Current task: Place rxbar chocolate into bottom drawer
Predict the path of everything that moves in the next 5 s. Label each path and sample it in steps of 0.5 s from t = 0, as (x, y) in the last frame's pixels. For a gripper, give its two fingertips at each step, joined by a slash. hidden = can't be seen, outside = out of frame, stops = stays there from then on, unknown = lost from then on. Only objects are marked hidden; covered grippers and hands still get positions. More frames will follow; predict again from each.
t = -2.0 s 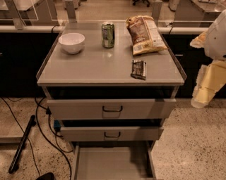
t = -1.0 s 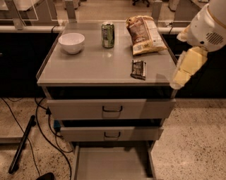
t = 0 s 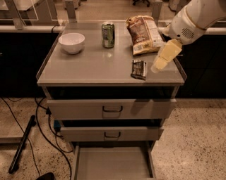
white gripper with yellow fingers: (154, 70)/(163, 33) (145, 71)/(154, 35) (136, 75)/(144, 41) (138, 76)/(145, 42) (138, 78)/(145, 47) (137, 80)/(144, 51) (136, 81)/(143, 53) (134, 78)/(139, 59) (133, 76)/(137, 62) stops

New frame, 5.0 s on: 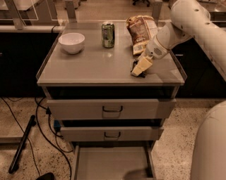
dark chocolate rxbar: (139, 68) (146, 72) (154, 82) (153, 97) (151, 113) (148, 127) (142, 136) (139, 140) (136, 144) (132, 148) (130, 152)
white gripper with yellow fingers: (134, 74)/(137, 62) (140, 79)/(142, 64) (148, 90)/(150, 71) (146, 106)/(149, 86) (144, 121)/(147, 101) (141, 135)/(145, 115) (136, 144)/(139, 125) (134, 149)/(138, 129) (130, 153)/(135, 134) (127, 156)/(131, 139) (125, 160)/(128, 144)

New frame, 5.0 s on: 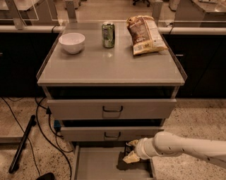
dark chocolate rxbar: (130, 152) (127, 159) (123, 166) (123, 166) (123, 165) (121, 163) (118, 161) stops
white gripper with yellow fingers: (125, 160)/(128, 144) (123, 167)/(126, 151) (121, 174)/(123, 159) (121, 174)/(123, 158) (120, 172)/(122, 157) (117, 170)/(120, 156) (115, 169)/(117, 155) (115, 169)/(117, 155) (115, 169)/(116, 155) (115, 168)/(116, 154) (116, 172)/(118, 150)

